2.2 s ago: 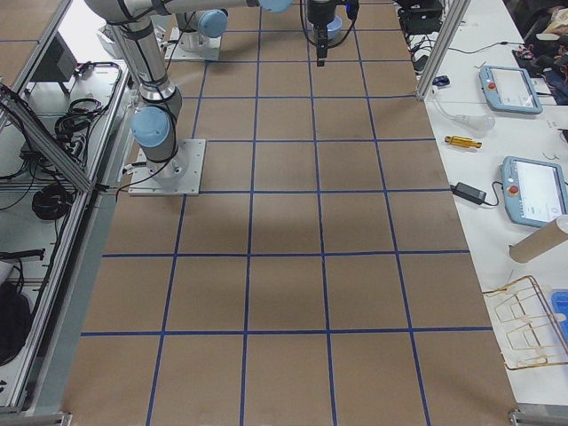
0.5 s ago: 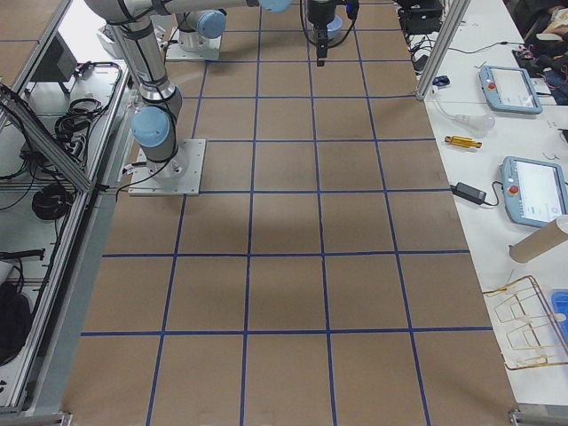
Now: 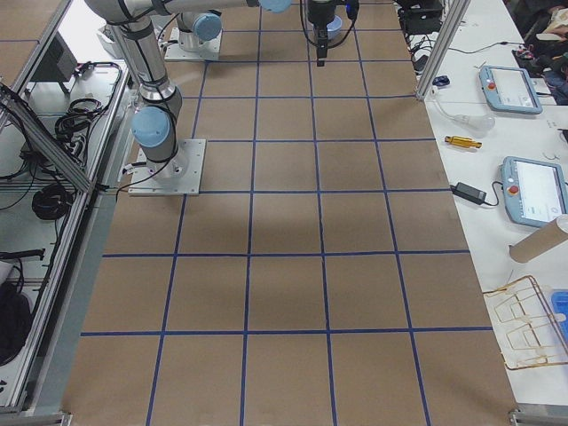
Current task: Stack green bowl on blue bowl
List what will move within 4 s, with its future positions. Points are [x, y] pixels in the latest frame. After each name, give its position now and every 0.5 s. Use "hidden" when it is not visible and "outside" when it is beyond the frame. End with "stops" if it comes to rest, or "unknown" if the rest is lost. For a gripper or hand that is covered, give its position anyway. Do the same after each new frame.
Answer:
green bowl: hidden hidden [336, 12] [334, 21] stops

